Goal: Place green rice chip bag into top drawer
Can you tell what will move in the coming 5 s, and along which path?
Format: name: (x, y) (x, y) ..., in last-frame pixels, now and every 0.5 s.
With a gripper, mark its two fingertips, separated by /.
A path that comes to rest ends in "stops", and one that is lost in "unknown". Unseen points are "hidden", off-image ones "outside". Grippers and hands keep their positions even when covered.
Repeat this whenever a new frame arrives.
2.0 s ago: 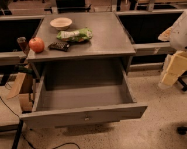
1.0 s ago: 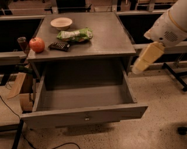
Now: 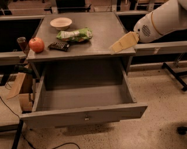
robot gripper: (111, 51)/(118, 42) (109, 49)/(116, 41) (103, 44)/(110, 37) (95, 36)/(103, 30) (92, 31)/(99, 26) (84, 26)/(92, 22) (69, 20)/(79, 16) (59, 20)/(73, 16) (61, 27)/(83, 23) (63, 34)/(92, 29) (63, 36)/(95, 31)

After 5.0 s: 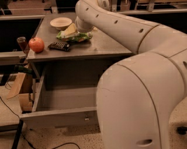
green rice chip bag: (75, 35) (75, 35) (75, 35) (75, 36) (75, 37) (75, 36) (73, 36) (73, 35) (73, 35) (74, 35) (81, 32)
robot gripper: (63, 36)/(95, 31) (61, 35)/(92, 30) (58, 34)/(89, 30) (58, 37)/(88, 33) (57, 39)/(88, 35) (59, 40)/(85, 35) (67, 38)/(77, 36) (70, 38)/(76, 36) (70, 38)/(76, 36) (73, 37)/(80, 36) (82, 33)/(88, 33)

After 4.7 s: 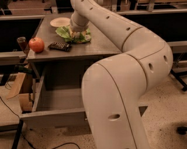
green rice chip bag: (74, 35) (85, 31) (98, 30) (111, 32) (112, 34) (105, 38) (95, 45) (88, 50) (84, 53) (75, 64) (67, 74)
robot gripper: (73, 37)/(80, 36) (86, 32)/(91, 31) (99, 29)/(103, 28) (112, 28)/(115, 27) (115, 28)/(118, 27) (109, 31)/(112, 29) (99, 37)/(102, 35) (92, 43)/(95, 41) (87, 46)/(90, 44) (77, 57)/(80, 55) (67, 68)/(70, 66)

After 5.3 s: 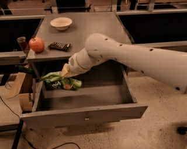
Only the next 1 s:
green rice chip bag: (61, 81) (62, 84) (63, 86)
robot gripper: (61, 76)/(63, 74) (62, 78)/(65, 76) (63, 79)/(67, 78)

